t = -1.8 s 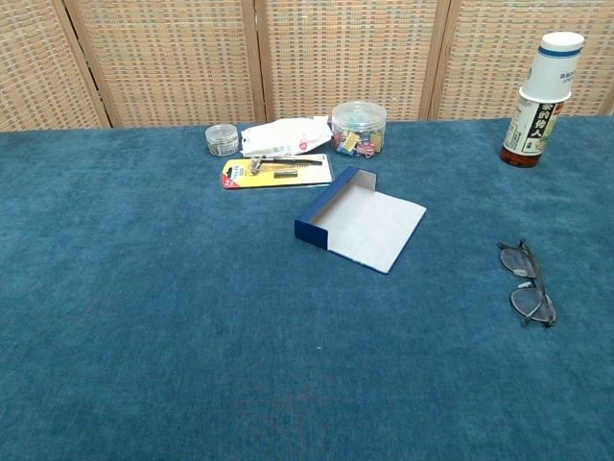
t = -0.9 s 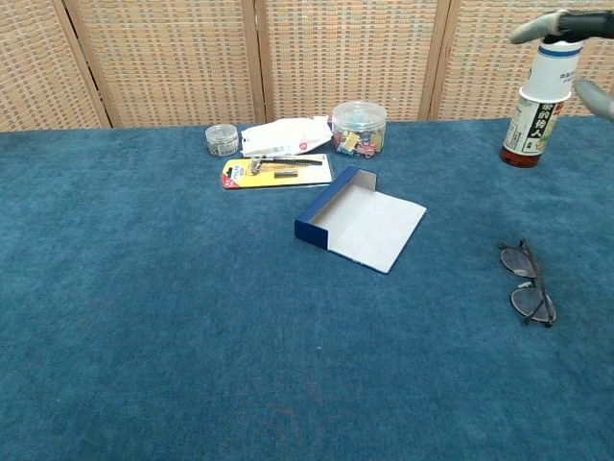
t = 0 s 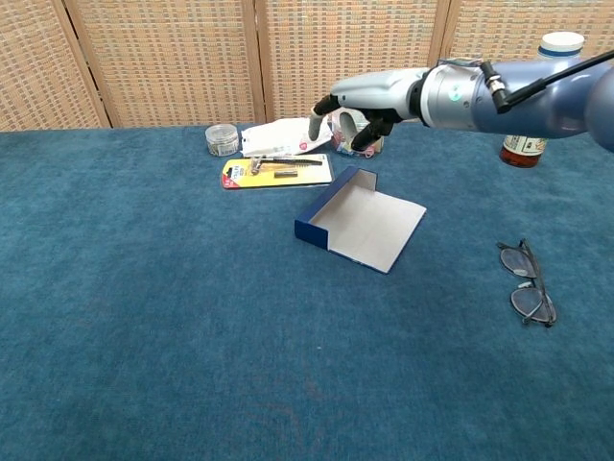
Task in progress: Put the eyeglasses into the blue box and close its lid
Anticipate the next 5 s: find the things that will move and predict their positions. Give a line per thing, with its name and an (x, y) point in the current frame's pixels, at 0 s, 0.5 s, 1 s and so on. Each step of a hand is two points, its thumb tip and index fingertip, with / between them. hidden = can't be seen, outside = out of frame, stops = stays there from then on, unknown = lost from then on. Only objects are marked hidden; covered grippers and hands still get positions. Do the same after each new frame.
blue box with hinged lid: (359, 219) (359, 219) (359, 219) (388, 226) (413, 234) stops
silver five-fingered robot hand: (344, 114)/(313, 139) (323, 167)/(302, 189) (337, 172)/(322, 194) (396, 164)/(388, 191) (452, 158)/(448, 191) (469, 147)/(428, 97) (562, 239)/(492, 191) (579, 283)/(513, 252) (565, 283)/(512, 265) (565, 284)/(510, 266) (555, 293)/(514, 275)

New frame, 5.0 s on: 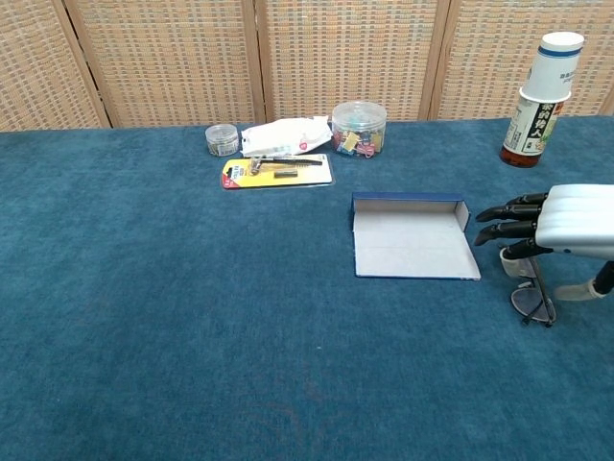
dark-framed eyeglasses: (528, 283) (527, 283) (527, 283) (509, 255) (446, 192) (400, 169) (390, 189) (400, 212) (398, 233) (394, 241) (394, 241)
silver five-fingered robot hand: (555, 293)/(514, 275) (543, 288)/(525, 279) (533, 284)/(530, 277) (515, 255)/(519, 249) (450, 193)/(455, 186) (396, 169)/(404, 161) (382, 186)/(390, 180) (392, 210)/(395, 202) (394, 231)/(383, 201) (387, 235)/(354, 174) (385, 234)/(341, 159)

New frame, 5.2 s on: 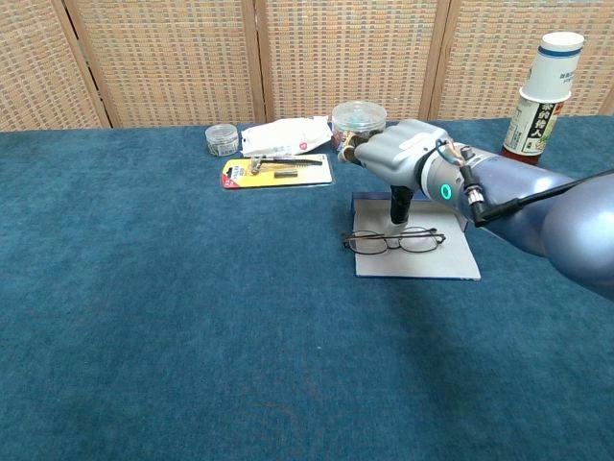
dark-framed eyeglasses: (394, 241) (397, 238) (402, 231) (404, 225) stops
silver five-fingered robot hand: (387, 235)/(341, 160) (396, 243)/(347, 172) (408, 233)/(367, 163) (409, 226)/(374, 154) (403, 230)/(359, 154) (399, 255)/(350, 183) (407, 284)/(367, 227) (411, 289)/(374, 233) (413, 286)/(377, 232) (412, 284)/(379, 237) (410, 283)/(387, 244)

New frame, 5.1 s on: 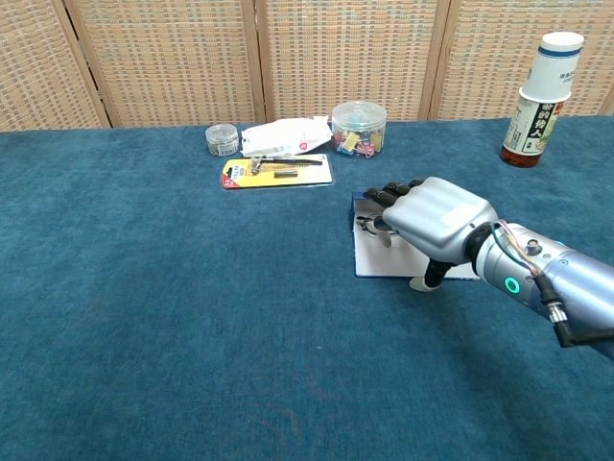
blue box with hinged lid: (413, 234) (412, 221) (412, 211) (412, 211) (418, 219) (433, 233) (459, 253) (453, 260) stops
dark-framed eyeglasses: (406, 223) (405, 215) (405, 211) (405, 211) (411, 219) (427, 237) (451, 259) (447, 265) (445, 264) hidden hidden
silver five-fingered robot hand: (410, 283)/(389, 246) (406, 256)/(395, 244) (405, 239)/(396, 228) (413, 234)/(404, 224) (424, 232)/(422, 219) (455, 237)/(451, 225) (488, 246)/(482, 234) (473, 246)/(462, 234) (468, 246)/(440, 226) (468, 255)/(406, 205) (474, 266)/(386, 202)

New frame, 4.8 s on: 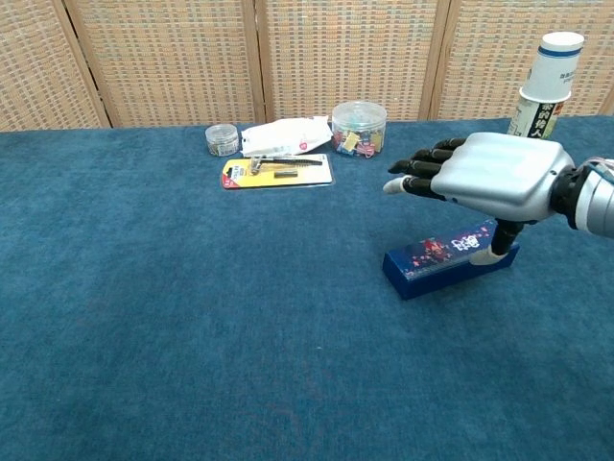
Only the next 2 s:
silver five-fingered robot hand: (470, 260)/(385, 190) (479, 276)/(389, 219) (471, 285)/(429, 246) (488, 276)/(414, 213) (566, 207)/(508, 139)

